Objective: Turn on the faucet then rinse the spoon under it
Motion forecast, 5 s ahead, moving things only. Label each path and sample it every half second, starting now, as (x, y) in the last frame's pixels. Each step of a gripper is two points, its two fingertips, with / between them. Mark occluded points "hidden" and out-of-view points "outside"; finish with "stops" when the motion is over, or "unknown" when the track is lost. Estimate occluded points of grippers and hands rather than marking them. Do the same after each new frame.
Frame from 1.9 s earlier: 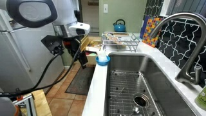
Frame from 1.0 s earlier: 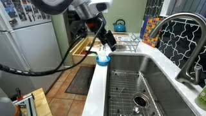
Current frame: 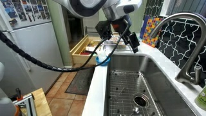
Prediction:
gripper: (136, 52)/(128, 45) (158, 61)/(147, 53) (158, 58)/(147, 51) (173, 60)/(155, 56) (192, 66)/(170, 62) (199, 65)/(176, 62) (197, 69)/(177, 66) (204, 73)/(184, 69) outside/(187, 68) outside/(195, 69) outside/(198, 69)

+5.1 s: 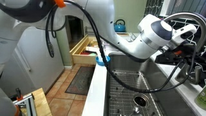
gripper: outside/(198, 69) outside/(199, 68) outside/(200, 69) outside/(188, 72) (190, 80)/(169, 76) (185, 83)/(164, 78) (156, 96)/(142, 89) (139, 113)/(126, 101) (138, 114)/(125, 102) outside/(123, 109) outside/(126, 112)

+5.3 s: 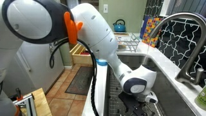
metal spoon: (132, 114) hidden hidden hidden hidden hidden hidden (131, 112) (129, 105) (127, 96) (126, 88)
gripper: outside/(126, 113) outside/(128, 114) outside/(129, 115) outside/(130, 115) outside/(130, 115) outside/(130, 115) outside/(130, 115) (132, 114)/(131, 113) (131, 104)/(130, 103) (129, 93)/(128, 93) (127, 89)/(127, 89)

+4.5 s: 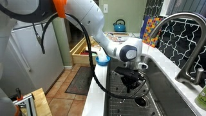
metal spoon: (127, 95) (126, 87) (127, 74) (127, 72) (127, 70) (130, 69) (134, 69) stops
gripper: (129, 93)/(128, 93) (127, 88)/(126, 88) (127, 74)/(127, 73) (128, 71)/(128, 70) (129, 70)/(128, 69) (132, 68)/(132, 67) (134, 69)/(134, 69) stops

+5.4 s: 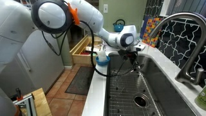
metal spoon: (136, 69) (136, 69) (136, 70) (136, 70) (136, 70) (134, 70) (131, 71) (130, 71) (130, 71) (128, 69) (121, 64)
gripper: (135, 71)/(135, 70) (135, 71)/(134, 71) (135, 71)/(134, 71) (135, 71)/(134, 71) (135, 71)/(134, 71) (134, 71)/(134, 71) (132, 72)/(131, 72) (131, 71)/(131, 71) (131, 71)/(130, 71) (130, 70)/(129, 70) (123, 63)/(122, 63)

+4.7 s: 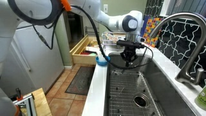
metal spoon: (127, 67) (117, 61) (111, 66) (106, 68) (102, 73) (99, 78) stops
gripper: (128, 67)/(127, 67) (118, 61)/(117, 61) (110, 66)/(109, 65) (108, 67)/(107, 67) (100, 73)/(99, 72) (100, 76)/(99, 76) (100, 78)/(98, 77) (105, 75)/(96, 73) (108, 59)/(94, 55) (109, 47)/(97, 43) (111, 41)/(100, 38)

